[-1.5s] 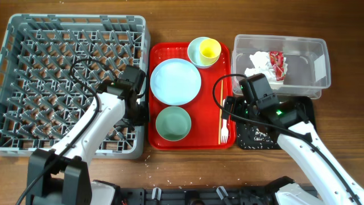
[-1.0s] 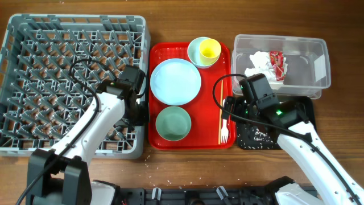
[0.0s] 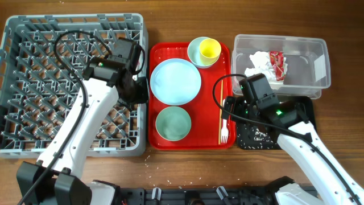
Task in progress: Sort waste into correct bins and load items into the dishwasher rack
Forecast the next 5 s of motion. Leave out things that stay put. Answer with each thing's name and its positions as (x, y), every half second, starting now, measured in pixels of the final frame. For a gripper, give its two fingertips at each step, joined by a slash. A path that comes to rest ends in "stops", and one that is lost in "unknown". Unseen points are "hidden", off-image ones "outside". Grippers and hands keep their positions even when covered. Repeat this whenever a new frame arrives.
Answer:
robot's left gripper: (132, 99)/(143, 97) (137, 105)/(137, 105) (169, 112)/(170, 112) (183, 119)/(197, 121) (180, 126)/(192, 128) (171, 122)/(183, 123) (177, 124)/(187, 124) (185, 126)/(193, 127) (187, 128)/(187, 128) (186, 129)/(186, 129) (189, 124)/(189, 124)

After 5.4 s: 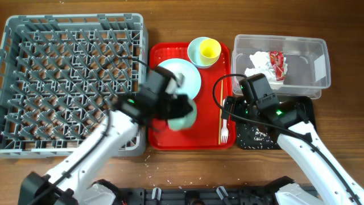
green bowl: (182, 114) (152, 70) (129, 44) (121, 35) (123, 22) (125, 32) (124, 41) (124, 43) hidden (124, 43) (124, 43)
robot's left gripper: (191, 109)/(191, 109) (137, 33)/(137, 33) (119, 30)/(119, 30) (105, 21)/(105, 21) (120, 15)/(120, 15) (121, 37)/(116, 21) (106, 35)/(99, 17) (81, 53)/(77, 30) (154, 54)/(164, 51) (197, 88)/(206, 89) (197, 89)/(205, 90)

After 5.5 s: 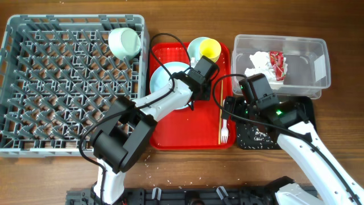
light blue plate: (175, 85) (161, 77) (148, 68) (95, 56) (97, 67) (102, 68) stops
wooden chopstick: (221, 112) (221, 112) (221, 112) (221, 112) (221, 112) (221, 112) (221, 112) (221, 112) (218, 112) (215, 113) (205, 110)
robot's left gripper: (198, 90)/(199, 90) (204, 96)/(204, 96) (171, 65)/(171, 65) (87, 45)/(87, 45) (93, 54)/(93, 54) (76, 58)/(92, 48) (63, 56)/(84, 41) (67, 63)/(87, 47) stops
robot's right gripper: (225, 107)/(252, 113) (225, 107)/(252, 113) (225, 107)/(252, 113) (225, 107)/(252, 113) (225, 107)/(252, 113) (225, 107)/(252, 113) (225, 107)/(252, 113) (221, 108)/(246, 114) (215, 111)/(221, 112) (215, 113)/(221, 114) (204, 111)/(204, 111)

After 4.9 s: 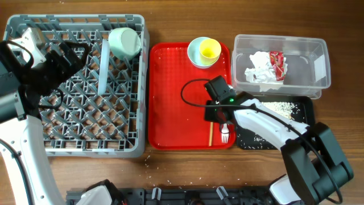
wooden chopstick: (212, 114) (181, 109) (151, 103) (127, 90) (126, 97) (129, 104) (129, 106) stops
white plastic fork: (225, 121) (225, 121) (225, 121) (225, 121) (225, 121) (225, 121) (225, 121) (220, 122) (215, 122) (210, 123) (190, 104)
robot's right gripper: (211, 115)/(212, 115) (181, 103)/(181, 103) (144, 118)/(145, 118) (124, 101)/(124, 101) (127, 87)/(128, 87) (148, 92)/(158, 91) (221, 123)/(232, 124) (220, 126)/(226, 127) (205, 119)/(206, 119) (206, 130)/(214, 131) (207, 135)/(207, 135)

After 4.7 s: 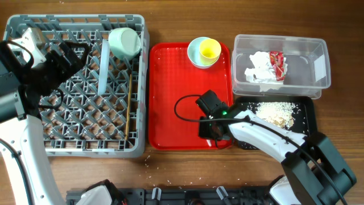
white plastic fork: (208, 124) (174, 87) (143, 85) (136, 98) (136, 101) stops
robot's right gripper: (204, 133)/(208, 134) (183, 113)/(184, 113) (133, 104)/(134, 104) (125, 105)/(128, 105) (153, 96)/(170, 96) (222, 98)/(249, 98) (182, 69)/(186, 67) (183, 53)/(190, 50) (188, 61)/(193, 59) (190, 59)/(195, 57) (191, 72)/(195, 70)

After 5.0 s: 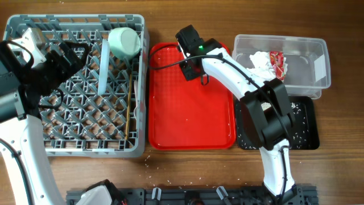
yellow cup: hidden hidden (193, 91) (193, 91) (193, 91) (193, 91) hidden (193, 91) hidden (157, 73) (135, 91)
robot's left gripper: (68, 63)/(87, 47) (68, 63)/(87, 47) (68, 63)/(87, 47) (68, 63)/(87, 47) (73, 64)/(89, 46) (180, 91)/(191, 92) (207, 94)/(210, 95) (200, 92)/(205, 93) (197, 98)/(198, 98) (190, 75)/(190, 75) (129, 85)/(129, 85)
robot's right gripper: (191, 72)/(195, 70) (174, 108)/(182, 103) (179, 90)/(194, 84) (251, 61)/(284, 69) stops

